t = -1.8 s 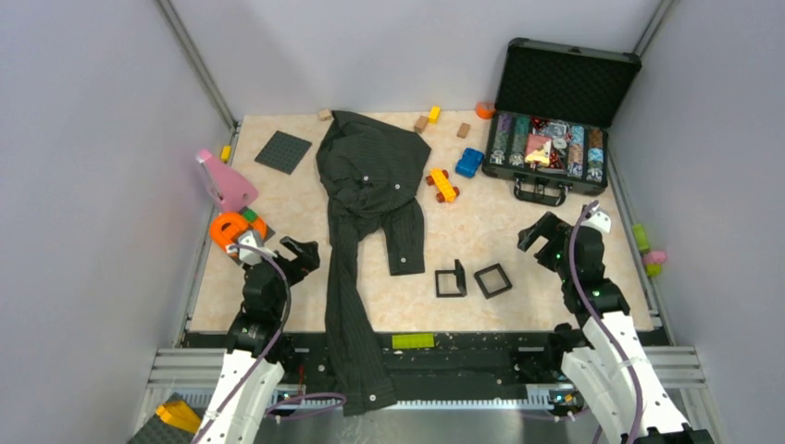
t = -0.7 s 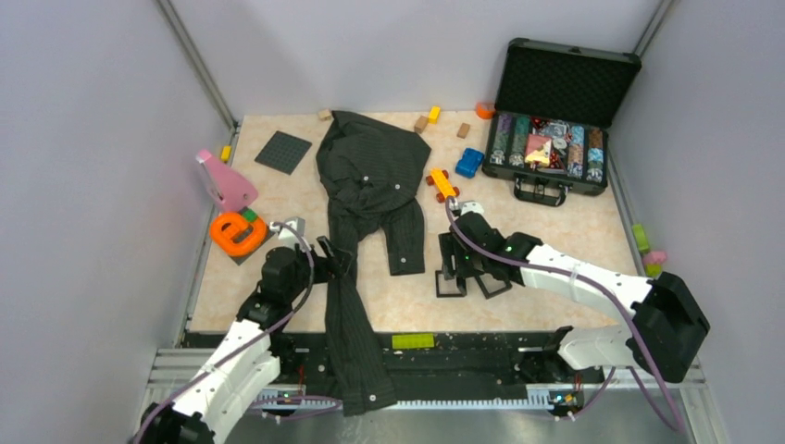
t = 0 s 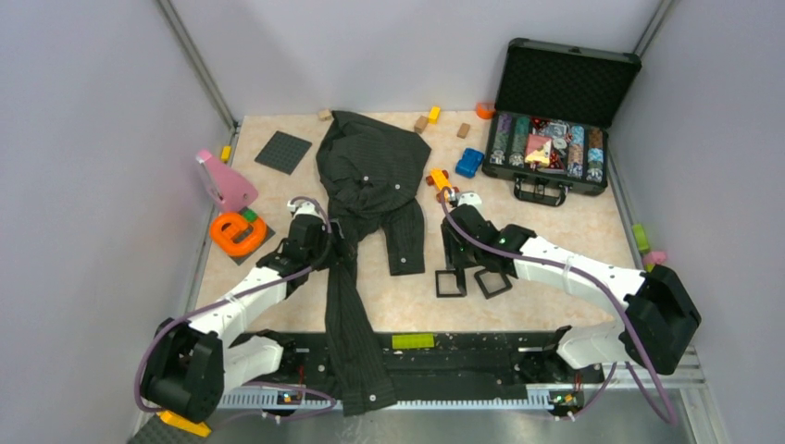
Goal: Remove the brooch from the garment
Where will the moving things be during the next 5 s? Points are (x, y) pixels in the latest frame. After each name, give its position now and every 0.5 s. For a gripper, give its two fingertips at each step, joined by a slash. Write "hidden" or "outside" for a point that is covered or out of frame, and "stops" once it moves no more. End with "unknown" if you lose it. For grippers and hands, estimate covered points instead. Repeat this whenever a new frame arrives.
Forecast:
dark pinstriped shirt: (367, 223) (367, 223) (367, 223) (367, 223) (363, 228) (351, 230) (338, 224) (312, 183) (311, 194) (306, 222) (305, 233)
gold leaf brooch: hidden hidden hidden hidden hidden hidden hidden (345, 189) (350, 215) (320, 237) (304, 240)
pink leaf brooch: hidden hidden hidden hidden hidden hidden hidden (358, 155) (367, 183) (348, 221) (337, 232)
black square hinged display frame: (451, 281) (464, 261) (476, 242) (502, 231) stops
robot's left gripper: (327, 257)/(351, 249) (334, 258)/(351, 251) (335, 256)/(351, 251) (345, 254)/(352, 252) (328, 229)/(328, 229) (305, 220)/(305, 220) (281, 196)/(281, 196) (205, 107)/(205, 107) (211, 128)/(211, 128) (237, 85)/(237, 85) (263, 132)/(263, 132)
robot's right gripper: (447, 258)/(463, 256) (459, 267)/(463, 267) (477, 226)/(481, 226) (503, 211)/(516, 214) (441, 201)/(471, 198) (389, 247)/(416, 239) (407, 245)/(408, 245) (453, 98)/(454, 98) (477, 128)/(478, 128) (433, 261)/(434, 260) (387, 260)/(408, 251)

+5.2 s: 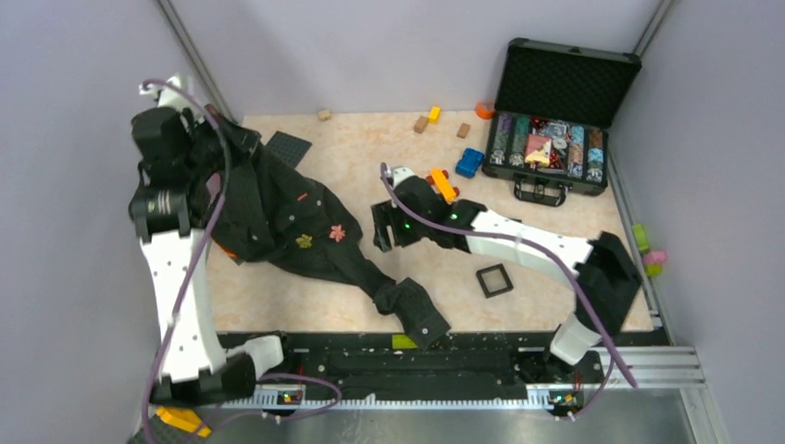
dark pinstriped shirt: (307, 235) (307, 245) (313, 244) (339, 232) (359, 193) (347, 212) (345, 243) stops
gold leaf brooch: (304, 240) hidden hidden hidden (428, 196) (396, 237) (370, 262) (374, 260) (376, 263) stops
pink leaf brooch: (337, 232) (337, 234) (347, 233) (379, 223) (396, 201) (391, 229) (395, 250) hidden hidden hidden hidden
robot's left gripper: (256, 134)/(256, 134) (248, 166)/(248, 166) (240, 165)/(240, 165) (274, 159)/(274, 159) (249, 83)/(249, 83) (244, 92)/(244, 92) (294, 147)/(324, 133) (319, 230)/(345, 223) (363, 270)/(386, 267) (362, 261)/(385, 260) (355, 274)/(370, 271)
robot's right gripper: (375, 242)/(398, 233) (348, 230)/(369, 223) (358, 230)/(363, 228) (409, 214)/(409, 214) (444, 176)/(445, 176) (425, 229)/(426, 229) (423, 243)/(437, 239) (392, 251)/(402, 244) (421, 286)/(426, 283) (416, 267)/(427, 262) (386, 267)/(396, 262)

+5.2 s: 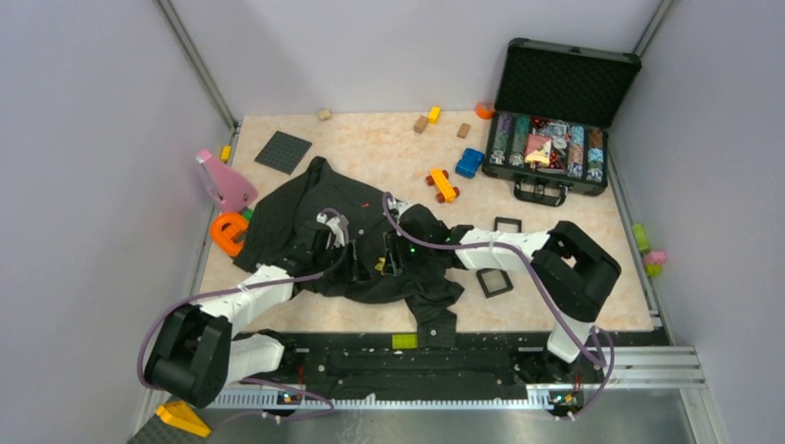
gold leaf brooch: (380, 264) (378, 262) (374, 255) (374, 245) (375, 245) (379, 248) (383, 251) (384, 252) (384, 250) (384, 247) (390, 252)
robot's left gripper: (360, 280)/(372, 278) (359, 285)/(371, 283) (355, 274)/(368, 273) (348, 250)/(364, 257) (359, 242)/(375, 260) (374, 252)/(383, 266) (378, 252)/(384, 261) (383, 252)/(386, 259) (382, 254)/(382, 254) (385, 252)/(385, 252) (390, 255)/(390, 255)
robot's right gripper: (384, 270)/(394, 267) (378, 270)/(383, 268) (376, 259)/(377, 259) (376, 248)/(377, 248) (377, 245)/(378, 246) (382, 246)/(383, 247) (385, 251)/(386, 252) (383, 252)/(385, 254) (387, 251)/(397, 262) (411, 248)/(422, 245) (396, 260)/(397, 259)

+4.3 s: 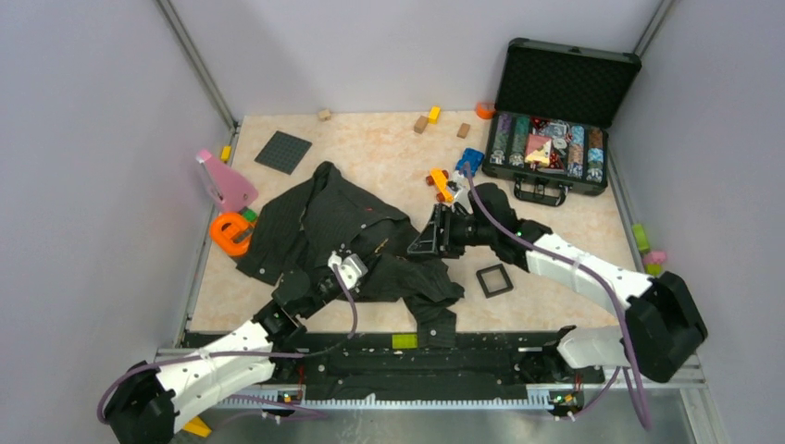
dark pinstriped shirt: (350, 245) (353, 251) (356, 256) (357, 261) (359, 264) (360, 264) (362, 268) stops
gold leaf brooch: (381, 245) (388, 250) (395, 255) (403, 263) (406, 271) (406, 273) (407, 265) stops
robot's left gripper: (380, 251)/(380, 251) (389, 254)/(389, 254) (394, 261)/(394, 261) (402, 267)/(402, 267) (406, 275)/(406, 275) (402, 265)/(406, 282) (397, 264)/(402, 280) (404, 262)/(407, 272) (401, 256)/(407, 279) (407, 260)/(410, 272) (408, 262)/(410, 270)
robot's right gripper: (409, 250)/(419, 252) (393, 265)/(398, 259) (403, 261)/(409, 256) (412, 272)/(415, 258) (409, 271)/(409, 267) (411, 269)/(411, 268) (413, 263)/(413, 262) stops

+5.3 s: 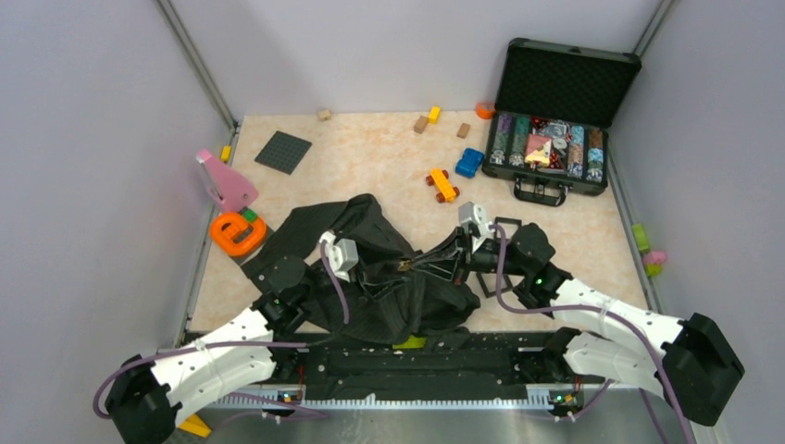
robot's left gripper: (404, 254)/(411, 277) (400, 247)/(407, 267) (406, 261)/(407, 261) (402, 257)/(402, 258) (401, 257)/(401, 257) (403, 258)/(403, 258) (402, 258)/(403, 258) (400, 248)/(403, 258) (397, 251)/(401, 260) (405, 256)/(408, 264) (406, 253)/(406, 253)
robot's right gripper: (411, 262)/(411, 261) (405, 251)/(405, 250) (407, 260)/(407, 259) (411, 261)/(413, 245) (415, 275)/(419, 259) (408, 259)/(410, 251) (409, 260)/(409, 259) (409, 253)/(409, 252) (411, 259)/(411, 258) (410, 262)/(410, 261) (412, 267)/(415, 244)

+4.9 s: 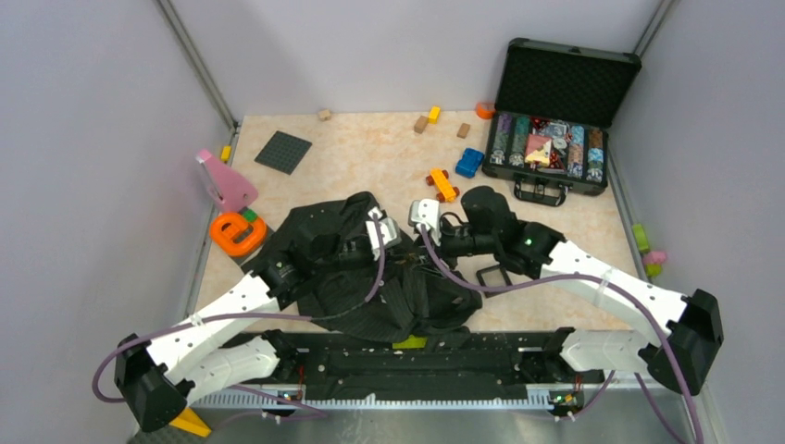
gold leaf brooch: (407, 258) (403, 251) (403, 245) (407, 242) (406, 237) (403, 227) (399, 216) (397, 210) (400, 213) stops
robot's left gripper: (407, 254)/(407, 254) (398, 249)/(398, 249) (397, 246)/(397, 246) (401, 243)/(401, 243) (400, 237)/(400, 237) (385, 214)/(385, 214) (384, 205)/(384, 205) (387, 206)/(387, 206) (391, 209)/(391, 209) stops
robot's right gripper: (410, 267)/(413, 246) (422, 271)/(435, 246) (406, 263)/(407, 262) (393, 270)/(394, 269) (390, 274)/(392, 265) (412, 263)/(426, 230) (415, 233)/(427, 206) (407, 221)/(411, 201) (403, 225)/(404, 207) (402, 223)/(403, 209) (402, 220)/(402, 216)

